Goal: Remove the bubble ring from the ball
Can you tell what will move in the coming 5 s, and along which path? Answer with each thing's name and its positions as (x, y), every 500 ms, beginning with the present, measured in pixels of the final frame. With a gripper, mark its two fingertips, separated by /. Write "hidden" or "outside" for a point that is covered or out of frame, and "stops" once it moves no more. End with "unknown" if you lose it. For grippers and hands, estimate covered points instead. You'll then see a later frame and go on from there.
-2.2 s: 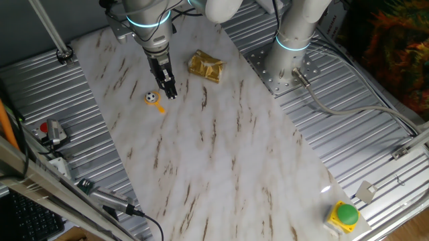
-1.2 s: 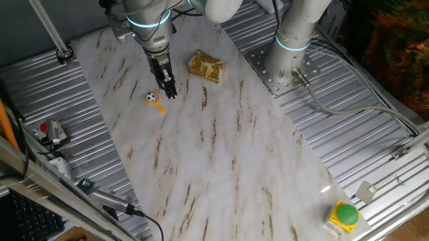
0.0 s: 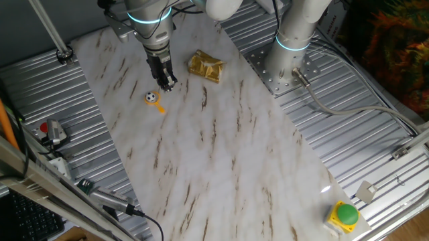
gripper: (168, 93)/(163, 87) (167, 89)/(167, 89) (167, 88)/(167, 88) (167, 88)/(167, 88) (167, 88)/(167, 88) (167, 88)/(167, 88) (168, 88)/(168, 88) (169, 94)/(169, 94) (167, 103)/(167, 103) (164, 111)/(164, 111) (163, 113)/(163, 113)

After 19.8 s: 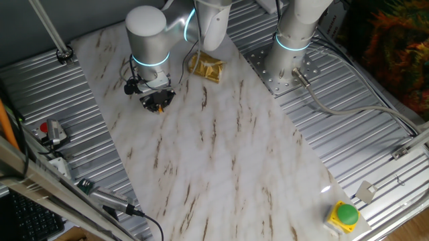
orange bubble ring wand: (154, 101) (154, 101) (153, 100) (153, 99) (154, 99) (156, 98) (158, 98) (164, 101) (171, 106) (169, 113) (169, 116)
gripper: (161, 112)/(158, 113) (161, 112)/(158, 113) (161, 111)/(158, 112) (161, 110)/(158, 111) (161, 108)/(158, 109) (162, 107)/(159, 108) (165, 111)/(161, 111) (167, 115)/(164, 114) (165, 121)/(162, 120) (163, 127)/(159, 126) (162, 130)/(159, 129)

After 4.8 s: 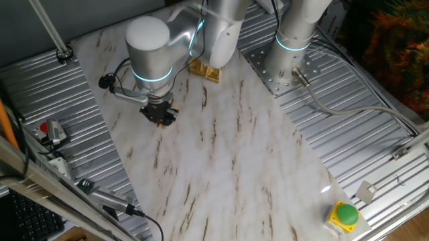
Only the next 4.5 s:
orange bubble ring wand: (169, 114) (169, 117) (168, 119) (168, 121) stops
gripper: (163, 127)/(160, 126) (163, 130)/(159, 129) (163, 131)/(160, 130) (164, 132)/(160, 131) (165, 132)/(159, 131) (169, 132)/(154, 129) (169, 131)/(153, 126) (166, 115)/(154, 106) (167, 87)/(161, 79) (169, 80)/(164, 73)

